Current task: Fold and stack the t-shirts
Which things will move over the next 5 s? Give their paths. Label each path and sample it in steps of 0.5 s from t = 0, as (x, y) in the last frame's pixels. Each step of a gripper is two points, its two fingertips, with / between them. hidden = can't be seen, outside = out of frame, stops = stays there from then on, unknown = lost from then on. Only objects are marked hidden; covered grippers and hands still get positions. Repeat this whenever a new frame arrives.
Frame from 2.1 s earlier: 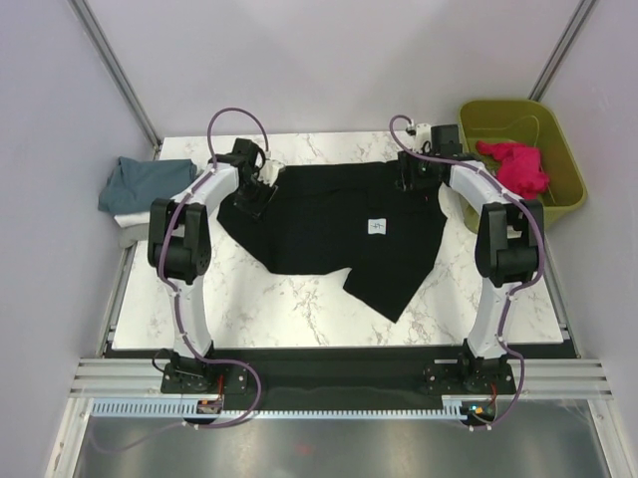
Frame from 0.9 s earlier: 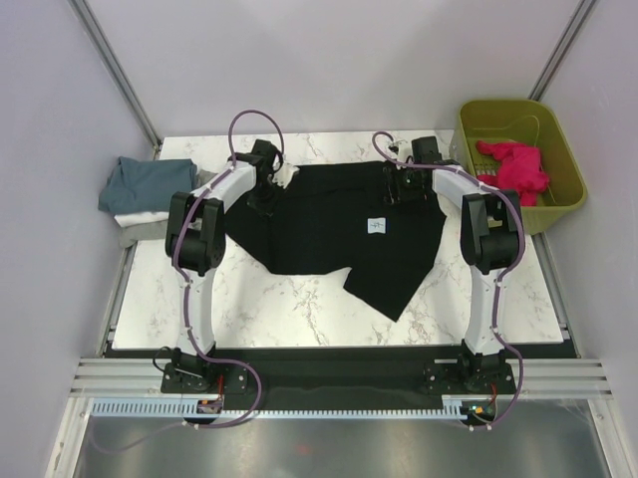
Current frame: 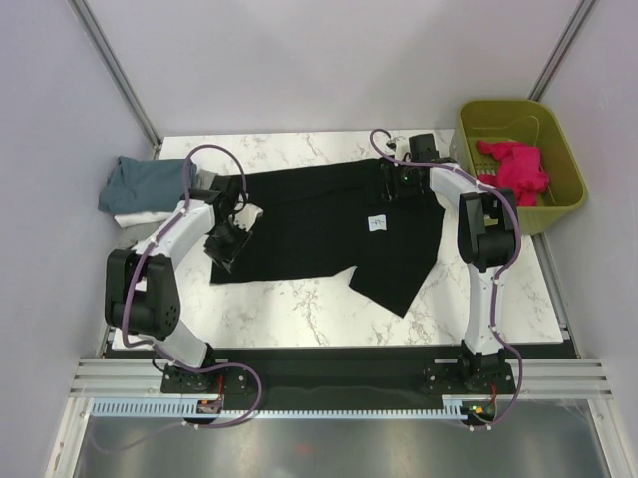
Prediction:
robot's left gripper: (222, 264)/(231, 269) (216, 243)/(225, 248) (226, 227)/(234, 231) (225, 249)/(234, 255) (226, 252)/(235, 258) (225, 249)/(234, 255) (219, 276)/(228, 282) (216, 289)/(224, 294) (213, 276)/(221, 282) (213, 273)/(221, 278) (216, 273)/(216, 273)
robot's right gripper: (382, 199)/(397, 194) (401, 225)/(412, 211) (397, 291)/(397, 271) (401, 317)/(396, 295) (401, 328)/(395, 307) (402, 327)/(397, 310) (397, 316)/(397, 316) (398, 314)/(398, 314) stops

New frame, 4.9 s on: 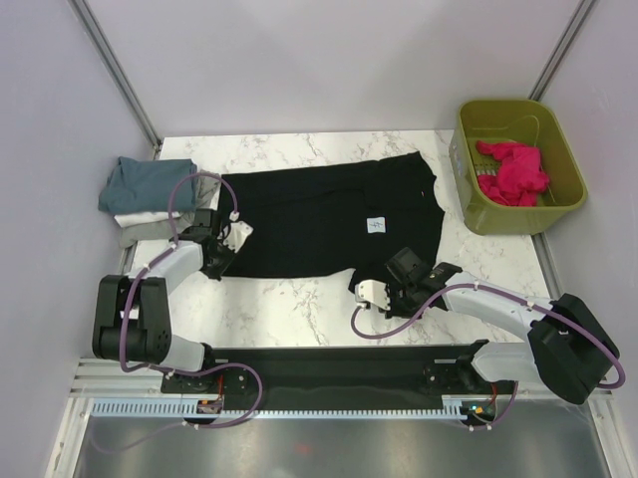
black t-shirt: (337, 224) (334, 216) (332, 207) (329, 200) (328, 196) (328, 196) (328, 196) (325, 196) (322, 199) stops
robot's left gripper: (216, 273)/(216, 273) (211, 256)/(211, 256) (214, 227)/(214, 227) (218, 205)/(218, 205) (216, 196)/(218, 199) (211, 180)/(221, 187) (236, 206)/(245, 211) (246, 212)/(256, 217) (252, 238)/(267, 247) (266, 258)/(279, 269) (264, 209)/(279, 222)
robot's right gripper: (398, 313)/(398, 313) (412, 256)/(412, 256) (418, 208)/(418, 208) (403, 159)/(403, 159) (396, 149)/(396, 149) (392, 154)/(410, 142) (382, 193)/(399, 188) (376, 191)/(393, 188) (368, 175)/(386, 172) (361, 167)/(379, 165) (368, 153)/(387, 152)

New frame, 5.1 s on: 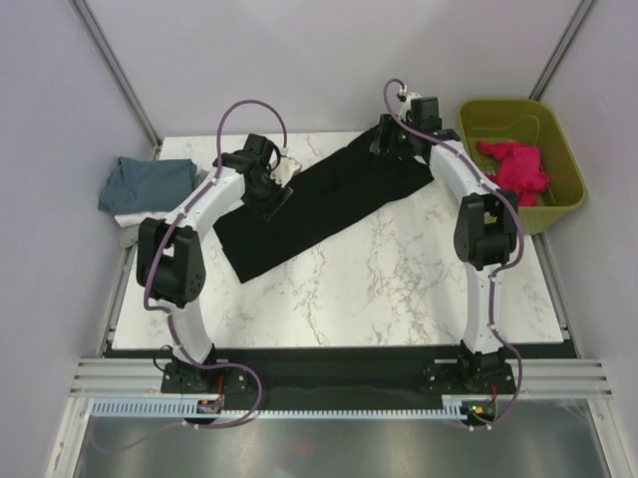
black t-shirt: (320, 203) (319, 204) (315, 208) (305, 220) (305, 222) (305, 223) (305, 223) (305, 224) (306, 225) (308, 226) (314, 230)
robot's left gripper: (257, 207)/(271, 220) (243, 217)/(257, 228) (244, 227)/(258, 239) (256, 253)/(268, 267) (278, 262)/(286, 278) (264, 251)/(275, 267) (265, 239)/(277, 254) (278, 272)/(286, 288) (295, 290)/(301, 304) (302, 298)/(304, 300) (313, 300)/(314, 302)
robot's right gripper: (371, 150)/(391, 151) (373, 183)/(394, 186) (362, 181)/(383, 182) (348, 175)/(369, 176) (340, 175)/(361, 174) (339, 176)/(359, 175) (340, 179)/(361, 177) (341, 179)/(362, 177) (342, 179)/(363, 177) (343, 179)/(365, 177) (347, 173)/(368, 170)

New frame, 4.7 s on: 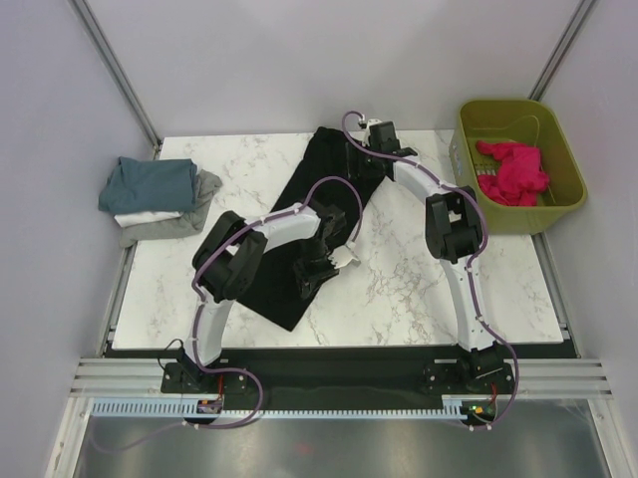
black t-shirt: (310, 227) (318, 232) (324, 231) (330, 230) (337, 228) stops
robot's left gripper: (305, 298)/(306, 300) (323, 302)/(324, 305) (349, 297)/(350, 301) (358, 299)/(359, 302) (374, 294)/(375, 299) (357, 235)/(369, 265) (278, 278)/(299, 279) (278, 320)/(295, 307) (286, 310)/(301, 298) (297, 312)/(309, 304) (305, 308)/(305, 308)
robot's right gripper: (346, 175)/(367, 172) (344, 171)/(365, 170) (337, 165)/(358, 165) (337, 161)/(357, 160) (350, 145)/(372, 143) (408, 117)/(435, 121) (407, 255)/(420, 274) (387, 296)/(403, 314) (380, 303)/(395, 320) (376, 307)/(384, 314) (375, 307)/(375, 307)

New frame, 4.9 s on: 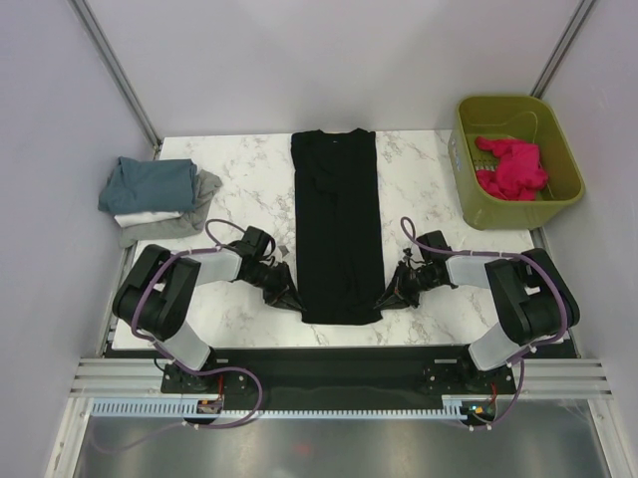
black t-shirt: (339, 227) (338, 211) (337, 196) (336, 185) (336, 185) (336, 185) (336, 185) (337, 187) (334, 200) (329, 227) (326, 218)
robot's left gripper: (304, 309)/(305, 308) (307, 267)/(307, 267) (307, 196)/(307, 196) (302, 188)/(309, 185) (279, 217)/(295, 206) (284, 250)/(299, 237) (296, 239)/(307, 228) (303, 235)/(303, 235) (299, 238)/(299, 238) (291, 271)/(291, 271) (289, 227)/(289, 227)
robot's right gripper: (375, 307)/(375, 307) (377, 266)/(377, 266) (369, 194)/(369, 194) (361, 182)/(367, 186) (387, 203)/(397, 211) (371, 234)/(382, 243) (366, 231)/(377, 239) (373, 236)/(375, 237) (379, 242)/(379, 242) (382, 263)/(382, 263) (376, 226)/(376, 226)

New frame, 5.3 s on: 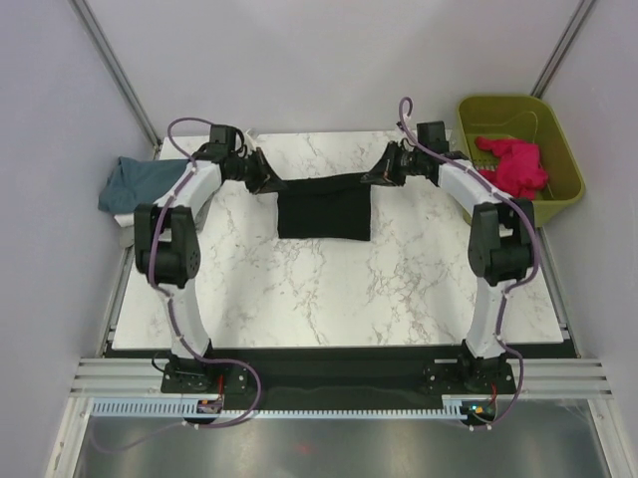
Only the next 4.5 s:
black t-shirt: (324, 208) (323, 202) (323, 202) (323, 202) (323, 202) (323, 202) (321, 202) (296, 195) (236, 174) (179, 159)
robot's left gripper: (287, 188)/(287, 188) (277, 158)/(295, 149) (270, 184)/(280, 173) (250, 200)/(262, 186) (257, 205)/(270, 193) (271, 206)/(284, 196) (293, 212)/(300, 205) (273, 191)/(273, 191) (227, 163)/(227, 163) (175, 144)/(175, 144)
robot's right gripper: (364, 182)/(364, 182) (360, 170)/(371, 175) (365, 190)/(378, 194) (349, 184)/(362, 188) (336, 201)/(347, 206) (335, 201)/(347, 205) (336, 202)/(348, 207) (343, 189)/(360, 191) (359, 176)/(382, 174) (358, 182)/(380, 180)

